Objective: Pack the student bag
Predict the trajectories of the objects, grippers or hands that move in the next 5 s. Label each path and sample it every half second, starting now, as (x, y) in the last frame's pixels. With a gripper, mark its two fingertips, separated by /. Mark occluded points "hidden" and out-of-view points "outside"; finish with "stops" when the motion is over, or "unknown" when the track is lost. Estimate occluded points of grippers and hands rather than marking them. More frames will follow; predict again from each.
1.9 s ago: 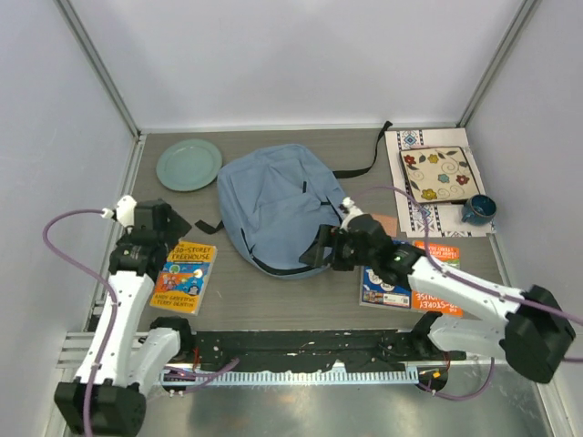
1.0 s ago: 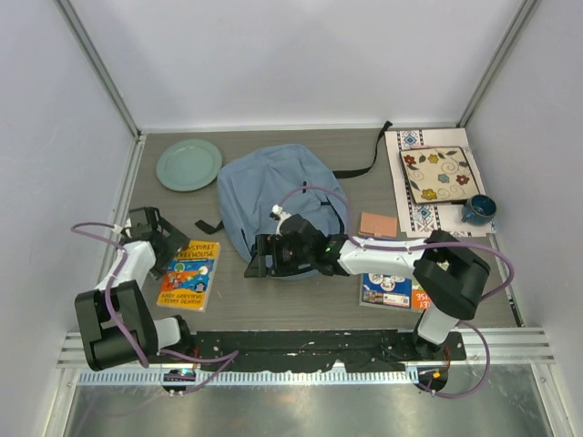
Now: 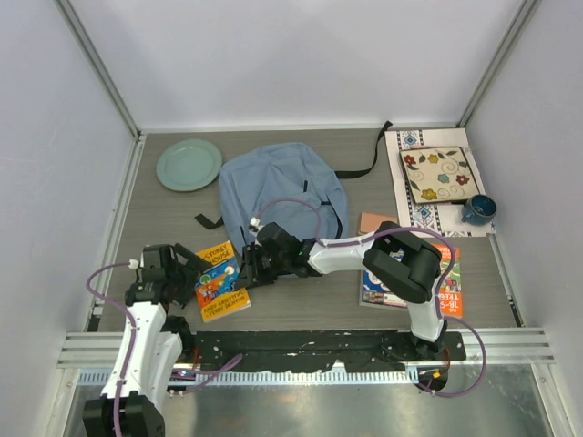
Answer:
yellow book with light blue back: (220, 281) (218, 280) (218, 281) (217, 280) (223, 278) (228, 246) (244, 235) (251, 232) (253, 239) (244, 261) (248, 287)
robot's left gripper: (196, 292)/(211, 265) (193, 292)/(208, 265) (193, 291)/(208, 264) (192, 291)/(207, 264) (186, 274)/(200, 246) (181, 245)/(199, 220) (218, 225)/(227, 209) (254, 221)/(258, 214) (251, 218)/(255, 213) (242, 201)/(242, 201) (236, 227)/(249, 215)
robot's right gripper: (236, 288)/(245, 287) (227, 285)/(235, 285) (232, 287)/(237, 287) (230, 288)/(233, 288) (234, 287)/(236, 287) (245, 256)/(246, 255) (264, 244)/(264, 244) (268, 244)/(268, 244) (283, 236)/(291, 236) (308, 242)/(322, 245) (291, 260)/(307, 269)

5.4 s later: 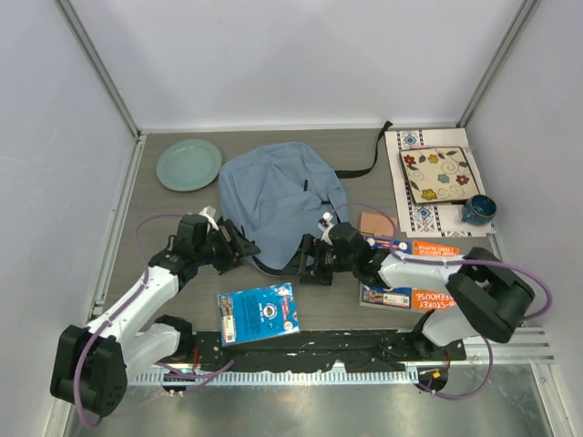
blue fabric backpack: (283, 208) (283, 208) (283, 208) (283, 208) (283, 208) (283, 206) (290, 192) stops
yellow book with light blue back: (258, 314) (258, 314) (258, 314) (264, 314) (266, 309) (269, 290) (281, 234) (284, 224) (274, 224) (269, 225) (278, 214)
robot's left gripper: (244, 262)/(259, 250) (238, 280)/(261, 270) (204, 298)/(227, 282) (222, 308)/(245, 287) (236, 294)/(250, 284) (224, 279)/(246, 260) (237, 258)/(256, 240) (255, 232)/(269, 217) (258, 216)/(261, 213) (251, 217)/(255, 214) (264, 208)/(268, 205)
robot's right gripper: (282, 273)/(301, 280) (299, 291)/(319, 296) (294, 296)/(314, 300) (287, 297)/(306, 300) (291, 301)/(295, 302) (290, 282)/(293, 283) (306, 229)/(308, 230) (305, 228)/(307, 229) (301, 233)/(311, 241) (314, 246)/(323, 261) (305, 235)/(310, 252)

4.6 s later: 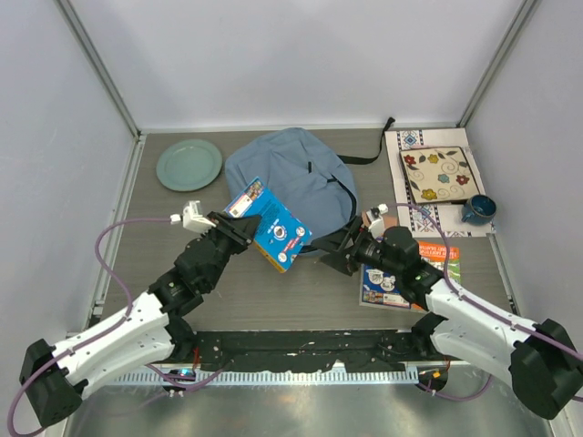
blue fabric backpack: (291, 190) (291, 190) (291, 190) (291, 190) (291, 190) (291, 190) (291, 190) (291, 190) (291, 190) (290, 192) (291, 204)
yellow book with light blue back: (268, 225) (278, 213) (283, 206) (305, 204) (362, 197) (392, 209) (397, 215) (397, 215) (396, 216) (391, 219) (368, 230)
robot's left gripper: (254, 217)/(258, 214) (265, 206)/(269, 203) (270, 201)/(272, 197) (268, 205)/(269, 200) (270, 213)/(298, 207) (312, 224)/(337, 240) (319, 238)/(333, 249) (320, 240)/(329, 247) (323, 240)/(323, 241) (317, 218)/(317, 218) (304, 200)/(304, 200)
robot's right gripper: (312, 243)/(320, 258) (304, 233)/(309, 251) (302, 215)/(300, 232) (304, 216)/(303, 220) (363, 206)/(366, 209) (396, 221)/(403, 225) (398, 224)/(405, 228) (398, 224)/(404, 228) (397, 224)/(403, 228) (396, 225)/(403, 229) (375, 235)/(380, 239)

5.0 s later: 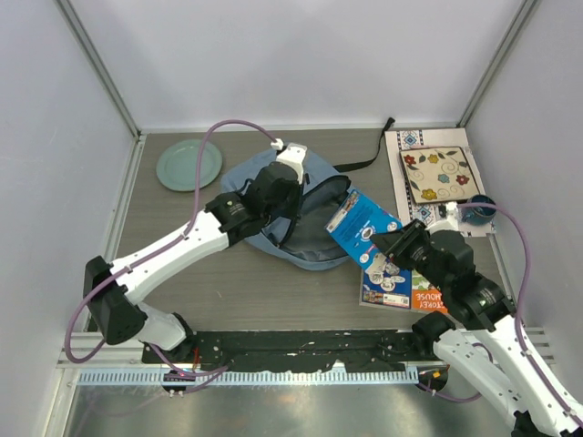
blue fabric backpack: (291, 205) (288, 209) (285, 213) (285, 217) (280, 218) (268, 228) (269, 234) (266, 238) (257, 244) stops
yellow book with light blue back: (366, 231) (345, 232) (327, 232) (322, 231) hidden hidden (280, 229) (274, 227) hidden hidden hidden
robot's left gripper: (302, 200)/(302, 200) (300, 207)/(300, 207) (307, 209)/(307, 209) (308, 208)/(309, 208) (309, 216)/(309, 216) (296, 219)/(297, 220) (275, 225)/(275, 226) (248, 228)/(249, 228) (251, 233)/(275, 238) (312, 236)/(340, 247) (329, 243)/(358, 251)
robot's right gripper: (372, 237)/(377, 241) (346, 246)/(349, 251) (334, 233)/(335, 239) (324, 229)/(325, 235) (299, 220)/(300, 225) (282, 221)/(292, 233) (306, 219)/(327, 227) (326, 235)/(350, 242) (378, 229)/(405, 245) (386, 247)/(414, 264) (377, 252)/(403, 270)

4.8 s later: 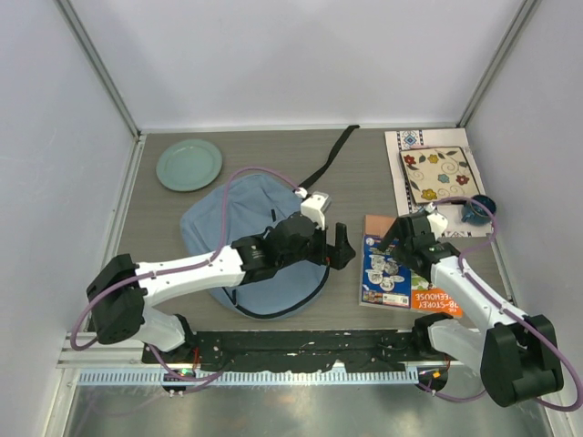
dark blue paperback book: (386, 273) (379, 272) (377, 272) (377, 274) (377, 275) (377, 273) (376, 268) (369, 244) (360, 226) (352, 221) (352, 225)
robot's left gripper: (326, 243)/(355, 253) (342, 247)/(370, 251) (345, 268)/(368, 268) (352, 277)/(368, 276) (353, 277)/(362, 277) (358, 274)/(364, 274) (364, 271)/(365, 271) (364, 240)/(364, 240) (347, 227)/(348, 227) (335, 220)/(336, 221) (323, 214)/(337, 221)
robot's right gripper: (384, 248)/(412, 265) (376, 252)/(401, 270) (376, 254)/(400, 272) (379, 259)/(397, 273) (381, 261)/(398, 274) (380, 261)/(397, 274) (377, 259)/(400, 274) (377, 224)/(400, 240) (363, 210)/(384, 219) (351, 204)/(366, 207) (353, 205)/(356, 205)

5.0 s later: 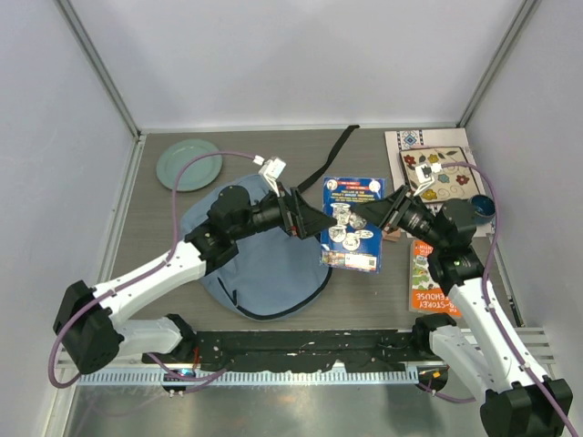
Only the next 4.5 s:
dark blue paperback book: (352, 225) (347, 226) (342, 228) (288, 203) (286, 202) (286, 200) (298, 200) (329, 201) (372, 214) (374, 218)
robot's left gripper: (320, 212)/(336, 220) (327, 203)/(341, 209) (334, 206)/(337, 207) (274, 188)/(280, 186) (267, 190)/(271, 187) (268, 190)/(270, 186) (272, 189)/(274, 185) (270, 208)/(289, 195) (299, 271)/(327, 288) (297, 285)/(319, 304)
robot's right gripper: (352, 206)/(355, 206) (347, 208)/(347, 208) (344, 208)/(345, 209) (348, 219)/(357, 227) (322, 228)/(328, 236) (310, 221)/(315, 231) (306, 213)/(306, 220) (326, 217)/(328, 220) (373, 224)/(380, 229) (375, 229)/(381, 233)

